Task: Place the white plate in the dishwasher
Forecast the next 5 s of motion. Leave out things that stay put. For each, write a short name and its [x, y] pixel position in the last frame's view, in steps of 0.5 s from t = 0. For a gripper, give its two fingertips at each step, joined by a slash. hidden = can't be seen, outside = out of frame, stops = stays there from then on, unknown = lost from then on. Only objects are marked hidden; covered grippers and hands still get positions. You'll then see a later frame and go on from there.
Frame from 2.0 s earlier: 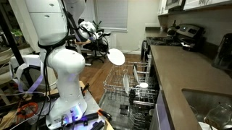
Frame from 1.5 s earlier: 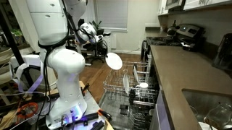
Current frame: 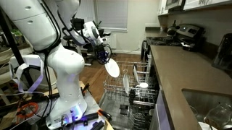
white plate: [112, 68] [113, 69] [113, 70] [114, 72] [115, 75] [117, 75] [118, 76] [118, 77] [118, 77] [118, 77] [119, 78]
gripper: [106, 63]/[106, 63] [107, 64]/[106, 64] [108, 64]/[107, 65] [109, 66]/[109, 66] [111, 68]/[110, 68] [114, 70]/[113, 70] [114, 70]/[114, 70] [115, 72]/[114, 72] stops

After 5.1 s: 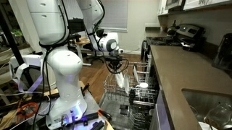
white plate: [119, 78] [120, 80] [121, 81] [121, 81] [122, 82] stops
gripper: [116, 73]/[115, 73] [117, 74]/[116, 74] [118, 76]/[118, 76] [119, 76]/[118, 76] [120, 77]/[119, 77] [120, 77]/[119, 77] [120, 78]/[119, 78] [121, 78]/[118, 78] [122, 77]/[117, 77] [123, 75]/[115, 74] [120, 67]/[111, 68]

